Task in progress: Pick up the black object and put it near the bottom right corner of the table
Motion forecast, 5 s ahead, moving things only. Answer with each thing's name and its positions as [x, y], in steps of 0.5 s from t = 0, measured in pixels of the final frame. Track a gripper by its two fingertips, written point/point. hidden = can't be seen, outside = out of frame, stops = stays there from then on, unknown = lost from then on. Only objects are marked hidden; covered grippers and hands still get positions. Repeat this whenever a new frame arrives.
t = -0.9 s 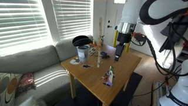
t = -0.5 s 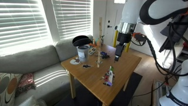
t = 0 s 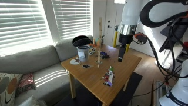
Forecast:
gripper: [121, 56]/[119, 61] [131, 51]/[128, 58] [129, 50]/[127, 56] [125, 42]/[124, 46] [119, 43]/[118, 46] [117, 43]/[116, 47] [109, 46]/[107, 50] [104, 50]/[103, 52] [105, 54]/[104, 58] [106, 55]/[105, 58] [106, 55]/[105, 58]

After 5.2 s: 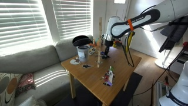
small black object: [106, 57] [110, 55] [114, 53] [119, 51] [125, 52] [129, 55] [132, 56] [133, 57] [136, 56] [138, 56] [138, 56]
gripper: [106, 56]/[105, 58] [106, 56]/[106, 58] [111, 52]/[111, 53] [119, 50]/[118, 51] [125, 51]/[123, 52] [132, 55]/[130, 56] [131, 55]/[129, 56] [133, 56]/[131, 57] [137, 56]/[135, 56] [139, 55]/[136, 55] [141, 55]/[135, 55]

